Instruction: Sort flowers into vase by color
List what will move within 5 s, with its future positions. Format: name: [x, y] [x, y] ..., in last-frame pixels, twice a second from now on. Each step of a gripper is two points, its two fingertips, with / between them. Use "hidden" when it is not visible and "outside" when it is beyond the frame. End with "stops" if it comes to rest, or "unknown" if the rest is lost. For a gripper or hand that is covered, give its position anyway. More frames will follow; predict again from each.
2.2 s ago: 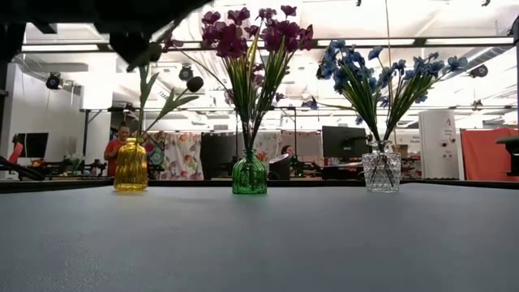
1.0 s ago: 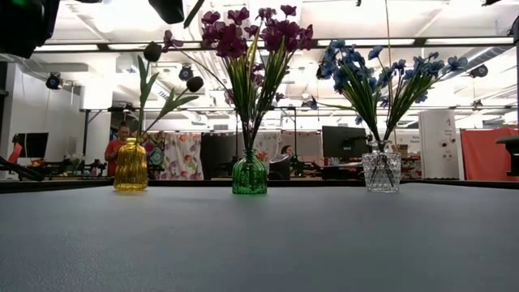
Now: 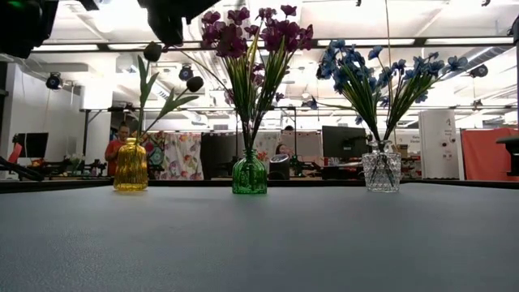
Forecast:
black tulip with green stem: hidden [339, 50] [327, 46] [325, 42] hidden hidden [144, 39] [127, 62] [127, 66] [127, 70] [124, 77]
robot's left gripper: outside outside outside outside outside outside [147, 5]/[147, 5] [130, 17]/[130, 17] [131, 21]/[131, 21] [128, 29]/[128, 29] [127, 41]/[127, 41]

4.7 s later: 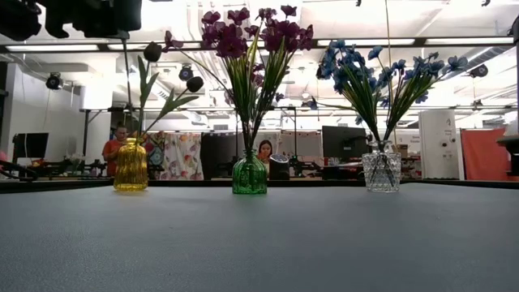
black tulip with green stem: [126, 71] [123, 82] [119, 91] [116, 96] stops
robot's left gripper: [127, 34]/[127, 34] [125, 45]/[127, 45] [118, 48]/[130, 47] [120, 14]/[141, 13] outside outside outside outside outside [53, 46]/[53, 46] [70, 61]/[70, 61]

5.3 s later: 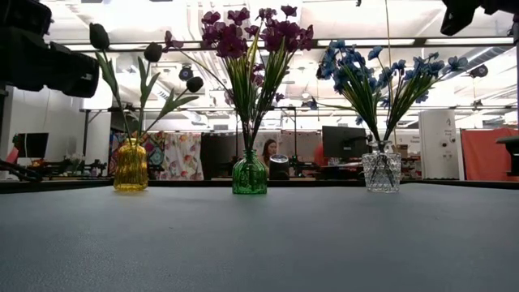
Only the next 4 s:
robot's left gripper: [87, 66]/[87, 66] [95, 81]/[95, 81] [96, 63]/[96, 63] [97, 74]/[97, 74] stops
robot's right gripper: outside [433, 17]/[418, 32] [421, 43]/[411, 56] stops

